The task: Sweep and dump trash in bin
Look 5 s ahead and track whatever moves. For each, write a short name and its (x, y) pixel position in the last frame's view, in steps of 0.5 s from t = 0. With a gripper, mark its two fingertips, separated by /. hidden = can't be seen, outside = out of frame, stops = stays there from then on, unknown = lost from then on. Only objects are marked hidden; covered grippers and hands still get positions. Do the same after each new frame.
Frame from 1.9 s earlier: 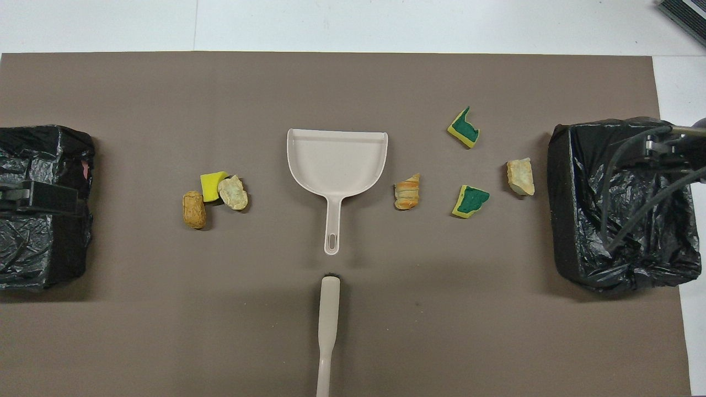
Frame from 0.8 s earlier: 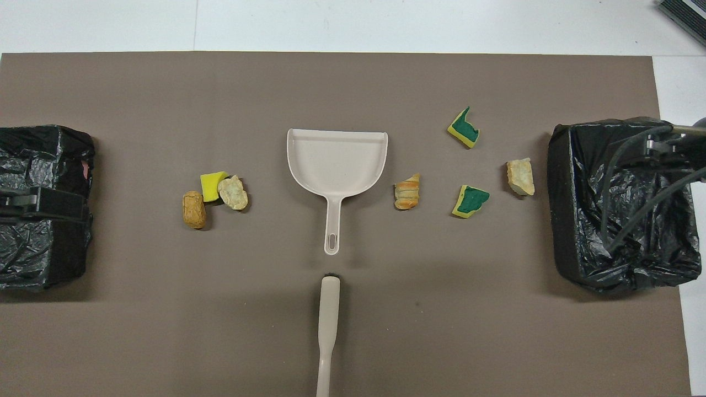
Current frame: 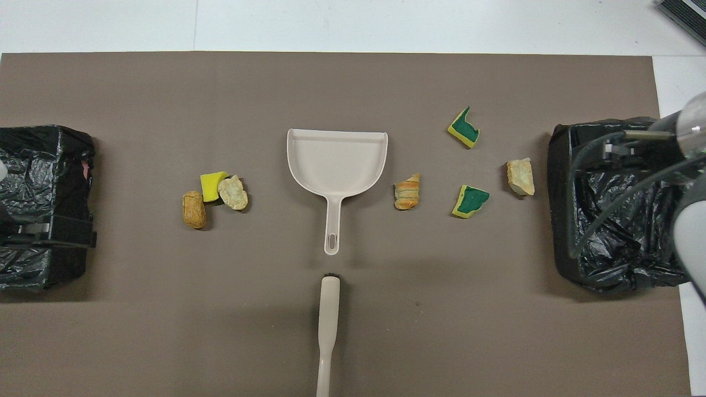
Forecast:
beige dustpan: (336, 174) (336, 174) (336, 174) (336, 174) (336, 174) (333, 170) (327, 160) (337, 174) (352, 192) (364, 194) (370, 195)
left gripper: (96, 232)/(95, 245) (96, 232)/(95, 245) (97, 234)/(96, 247) (98, 235)/(97, 248) (98, 235)/(97, 248) (116, 248)/(114, 263) (157, 280)/(155, 298) (238, 333)/(235, 352) (313, 378)/(307, 395) (328, 385)/(312, 390) (328, 386)/(317, 386)
right gripper: (604, 148)/(604, 165) (444, 169)/(459, 176) (335, 192)/(360, 192) (322, 212)/(345, 212) (324, 221)/(340, 221) (329, 221)/(340, 220) (338, 211)/(348, 207) (369, 205)/(374, 197) (399, 201)/(400, 191) (412, 196)/(411, 187) (418, 195)/(417, 185)

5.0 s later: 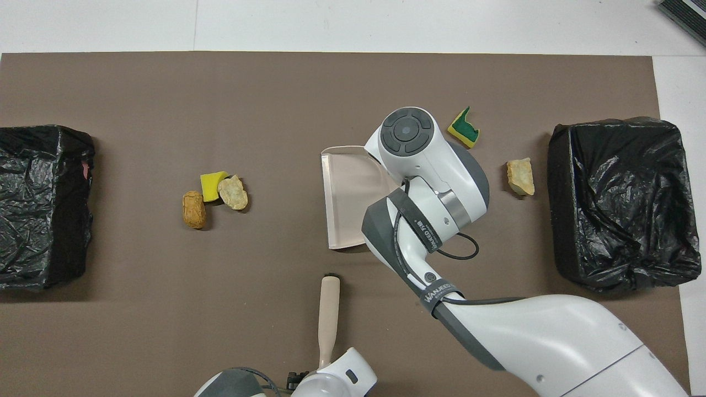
beige dustpan: (370, 195) (361, 196) (360, 196) (360, 196) (357, 197) stops
beige hand brush: (327, 342) (323, 342) (307, 330) (205, 265) (133, 191) (123, 191) (164, 208) (224, 216) (250, 220) (295, 214) (279, 248)
yellow sponge piece: (212, 185) (212, 185) (212, 185) (212, 185) (212, 185) (212, 185) (220, 185) (251, 184) (273, 188) (315, 195) (320, 198)
brown bread nugget: (194, 210) (194, 210) (194, 210) (194, 210) (194, 210) (194, 210) (205, 211) (249, 219) (273, 223) (305, 234) (309, 237)
pale pastry piece with striped crust: (233, 192) (233, 192) (233, 192) (233, 192) (233, 192) (233, 192) (241, 193) (275, 198) (297, 201) (332, 213) (338, 216)
left gripper: (328, 386)/(318, 386) (328, 384)/(317, 384) (313, 375)/(302, 375) (205, 307)/(193, 306) (133, 225)/(121, 224) (119, 224)/(107, 223) (163, 235)/(151, 233) (226, 242)/(214, 241) (253, 248)/(241, 247) (303, 240)/(291, 241) (288, 269)/(276, 272)
right gripper: (418, 195)/(417, 185) (410, 199)/(410, 190) (408, 200)/(408, 190) (408, 200)/(408, 190) (406, 201)/(406, 191) stops

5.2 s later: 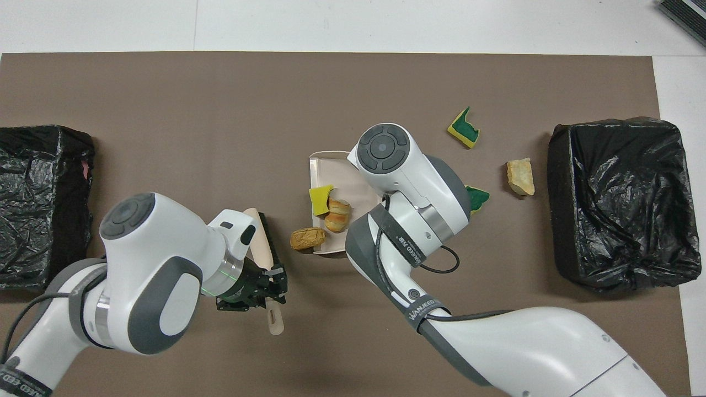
beige dustpan: (355, 201) (356, 202) (356, 202) (356, 202) (362, 201) (399, 197) (490, 193) (614, 187) (658, 193) (666, 196) (680, 206)
beige hand brush: (266, 268) (294, 269) (309, 247) (303, 243) (282, 231) (225, 197) (235, 217) (253, 246) (289, 284) (306, 303) (316, 320)
yellow sponge piece: (320, 200) (321, 201) (323, 195) (325, 194) (330, 193) (367, 183) (457, 178) (580, 171) (627, 178) (637, 181) (642, 194)
brown bread nugget: (308, 238) (315, 237) (332, 231) (333, 230) (337, 229) (370, 225) (459, 224) (581, 223) (626, 228) (635, 231) (647, 245)
pale pastry piece with striped crust: (338, 216) (339, 217) (346, 213) (346, 213) (352, 212) (387, 207) (477, 205) (600, 203) (646, 209) (655, 211) (658, 218)
left gripper: (276, 286)/(264, 289) (305, 291)/(292, 294) (321, 272)/(309, 274) (309, 271)/(297, 271) (286, 261)/(274, 261) (229, 233)/(215, 233) (242, 255)/(228, 255) (263, 287)/(249, 288) (299, 323)/(286, 325) (314, 341)/(302, 342) (324, 357)/(312, 357)
right gripper: (404, 204)/(404, 194) (405, 205)/(405, 195) (405, 205)/(405, 195) (405, 205)/(405, 195) (414, 205)/(414, 195) (468, 207)/(469, 196) (569, 206)/(570, 195) (704, 205)/(705, 193) outside outside outside

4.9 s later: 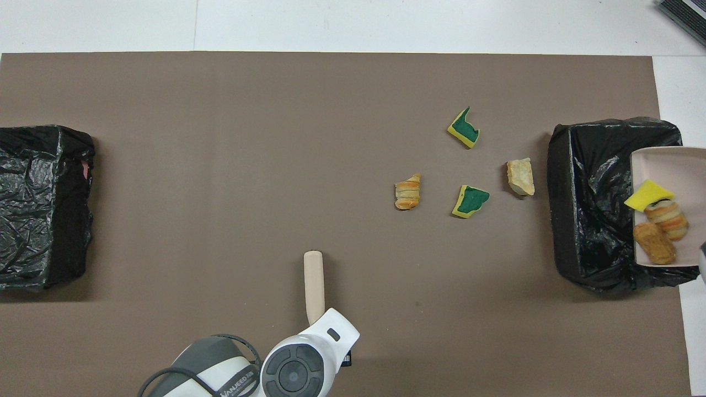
beige dustpan: (680, 206) (683, 203) (682, 179) (595, 157) (497, 140) (407, 108) (362, 117) (328, 132) (315, 145) (315, 155) (314, 158)
yellow sponge piece: (648, 195) (604, 188) (612, 194) hidden hidden (614, 195) stops
brown bread nugget: (654, 244) (596, 251) (595, 251) hidden hidden (595, 251) stops
pale pastry piece with striped crust: (666, 218) (600, 218) (598, 218) hidden hidden (598, 218) stops
left gripper: (323, 357)/(311, 357) (330, 351)/(317, 352) (333, 349)/(307, 351) (326, 309)/(308, 316) (305, 254)/(306, 267) (202, 223)/(201, 240) (139, 213)/(137, 230) (114, 212)/(112, 228) stops
right gripper: outside outside outside outside (562, 180)/(568, 169) (428, 172)/(439, 167) (359, 174)/(370, 174) (318, 187)/(329, 188) (306, 197)/(317, 197) (307, 201)/(320, 201) (305, 242)/(323, 242)

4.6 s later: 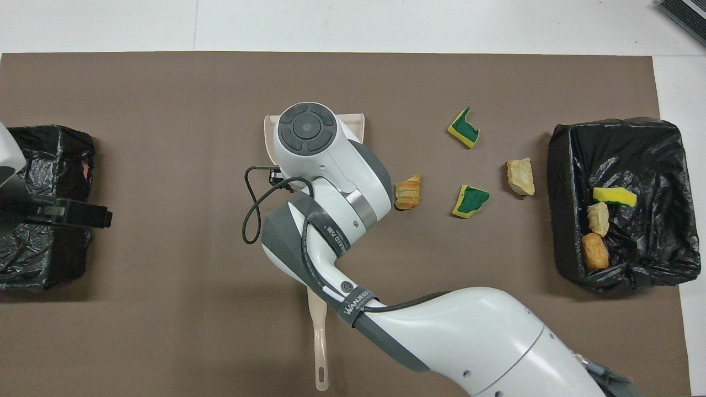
beige hand brush: (318, 314) (318, 314) (318, 314) (318, 314) (318, 314) (319, 315) (325, 313) (380, 287) (458, 262) (522, 241) (534, 223)
left gripper: (111, 211)/(110, 227) (112, 211)/(110, 227) (113, 211)/(110, 227) (113, 211)/(110, 228) (113, 212)/(111, 229) (114, 213)/(111, 229) (121, 207)/(119, 223) (215, 171)/(215, 189) (306, 172)/(298, 185) (331, 199)/(306, 201) (327, 206)/(303, 207)
right gripper: (308, 202)/(321, 202) (303, 259)/(323, 259) (299, 316)/(325, 316) (303, 345)/(329, 345) (310, 358)/(329, 358) (316, 365)/(327, 365) (320, 363)/(331, 364) (365, 334)/(376, 336) (436, 302)/(447, 307) (501, 275)/(512, 279) (521, 256)/(532, 259)

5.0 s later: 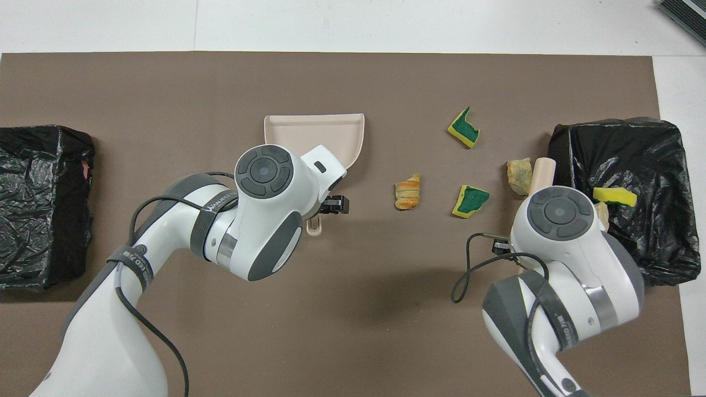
beige dustpan: (314, 158) (314, 158) (310, 145) (294, 150) (271, 168) (245, 205) (251, 213) (262, 216) (266, 221) (272, 220) (276, 219)
beige hand brush: (534, 223) (534, 212) (527, 207) (493, 208) (469, 210) hidden hidden (431, 214) hidden hidden hidden
striped croissant piece: (407, 193) (407, 193) (407, 193) (407, 193) (407, 193) (407, 193) (403, 194) (388, 196) (385, 196) (385, 196) (371, 196)
pale bread chunk: (521, 176) (521, 176) (521, 176) (516, 176) (514, 176) (520, 176) hidden (411, 193) (408, 192) (408, 192) (394, 193)
green and yellow sponge wedge: (470, 201) (470, 201) (470, 201) hidden hidden (451, 206) (443, 210) (417, 223) (415, 224) (415, 224) (399, 226)
left gripper: (327, 206)/(303, 207) (320, 207)/(309, 207) (297, 199)/(287, 195) (263, 200)/(255, 194) (216, 209)/(209, 201) (162, 228)/(159, 219) (169, 235)/(166, 225) (183, 236)/(181, 226) (189, 239)/(187, 229) (196, 240)/(194, 230) (202, 240)/(200, 230)
right gripper: (522, 256)/(533, 258) (525, 245)/(536, 246) (519, 239)/(530, 240) (487, 241)/(498, 241) (488, 231)/(499, 231) (536, 208)/(547, 208) (496, 220)/(507, 220) (434, 232)/(445, 231) (447, 214)/(458, 214) (444, 224)/(455, 224) (422, 237)/(433, 237)

